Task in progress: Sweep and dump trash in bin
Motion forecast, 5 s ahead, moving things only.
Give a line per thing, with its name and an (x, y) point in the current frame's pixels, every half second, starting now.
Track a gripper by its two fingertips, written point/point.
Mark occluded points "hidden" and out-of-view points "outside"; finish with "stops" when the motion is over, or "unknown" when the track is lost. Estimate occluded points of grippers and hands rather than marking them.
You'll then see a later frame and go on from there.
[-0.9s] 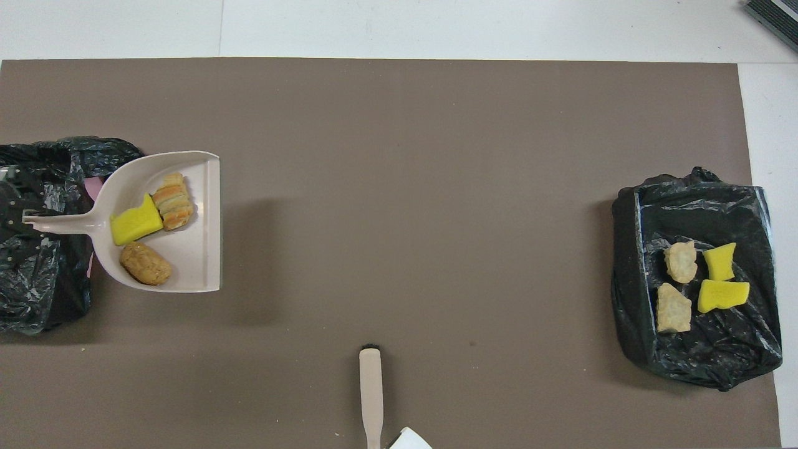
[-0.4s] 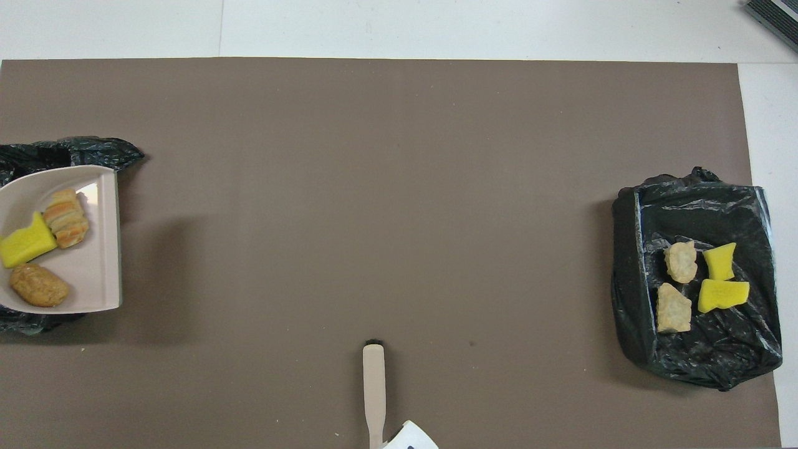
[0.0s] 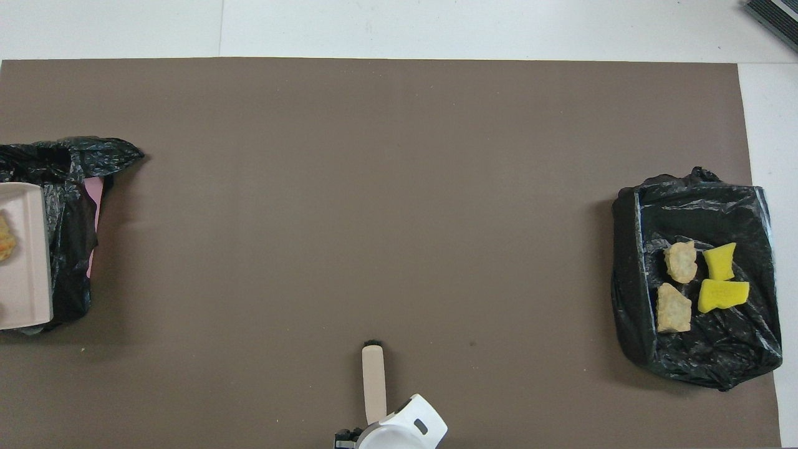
beige dustpan: (5, 257) hidden hidden hidden hidden hidden hidden hidden (2, 221) (21, 218) (52, 214)
pale pastry piece: (1, 237) hidden hidden (31, 207) (29, 207) (29, 207) (29, 207) (29, 207) (29, 207) hidden hidden
brown oval nugget: hidden hidden (9, 273) (22, 261) stops
robot's right gripper: (390, 436)/(360, 435) (469, 390)/(419, 375) (594, 346)/(536, 338) (712, 284)/(641, 276) (737, 230)/(664, 221) (767, 228)/(693, 215) (779, 227)/(705, 213) (796, 233)/(721, 217) (796, 233)/(721, 217) (788, 233)/(713, 218) (789, 233)/(714, 218)

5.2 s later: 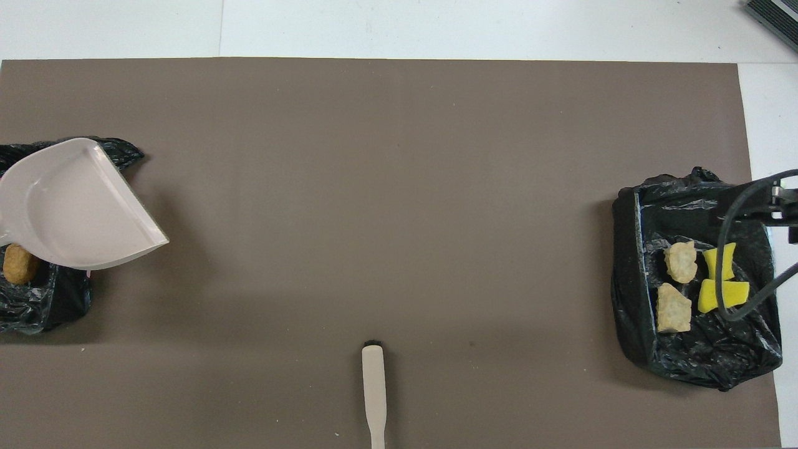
beige dustpan: (65, 212) (156, 213) (235, 208) (329, 207) (362, 214) (375, 218) stops
robot's left gripper: outside (97, 271)/(82, 259) (214, 270)/(196, 263) (330, 270)/(313, 267) (375, 266)/(356, 265) (366, 248)/(318, 250) (270, 187)/(220, 200) (178, 171)/(125, 173) (108, 188)/(45, 183) (91, 213)/(24, 209) (77, 220)/(7, 215)

